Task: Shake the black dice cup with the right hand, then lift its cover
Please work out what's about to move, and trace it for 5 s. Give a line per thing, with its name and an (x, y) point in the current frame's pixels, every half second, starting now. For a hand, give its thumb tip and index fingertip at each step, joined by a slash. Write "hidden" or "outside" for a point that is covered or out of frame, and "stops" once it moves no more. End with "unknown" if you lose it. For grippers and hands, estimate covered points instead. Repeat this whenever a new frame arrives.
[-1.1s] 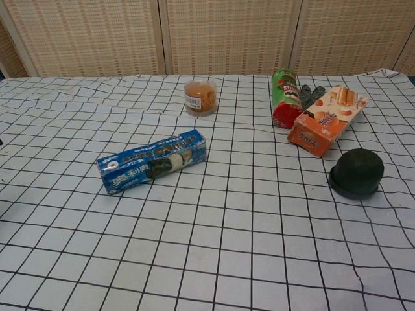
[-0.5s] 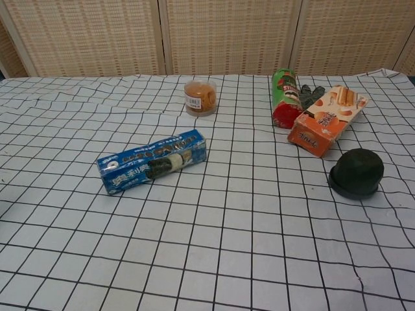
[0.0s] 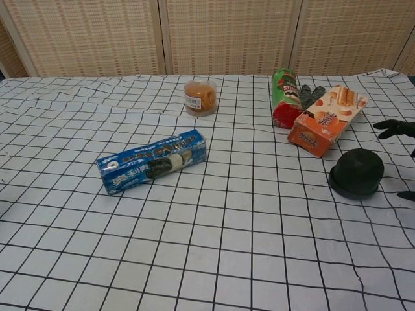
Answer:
black dice cup cover: (357, 172) (357, 172) (357, 172) (357, 175) (355, 177) (348, 178) (348, 165) (353, 125) (403, 128) (401, 109) (392, 103)
black dice cup base: (353, 181) (353, 181) (353, 182) (352, 185) (350, 188) (344, 188) (343, 174) (344, 135) (402, 136) (396, 118) (384, 113)
right robot hand: (397, 194)/(379, 137) (372, 203)/(353, 150) (369, 203)/(347, 150) (370, 205)/(353, 157) (362, 204)/(345, 158) (354, 205)/(333, 159) (349, 193)/(332, 146) (349, 158)/(333, 107) outside outside (391, 139)/(375, 83)

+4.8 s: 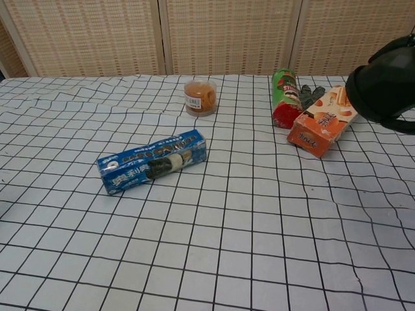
black dice cup cover: (388, 83) (398, 126) (376, 124) (367, 128) (367, 140) (360, 157) (349, 172) (348, 173) (346, 173) (344, 165) (382, 160)
black dice cup base: (377, 93) (392, 135) (368, 134) (359, 138) (360, 150) (354, 167) (343, 182) (343, 184) (342, 183) stops
right robot hand: (381, 123)/(368, 62) (403, 157)/(382, 107) (378, 156)/(357, 104) (369, 160)/(347, 107) (369, 171)/(349, 120) (362, 186)/(343, 139) (359, 195)/(335, 151) (365, 191)/(338, 145) (364, 188)/(340, 146) (362, 178)/(341, 140) (392, 174)/(381, 133)

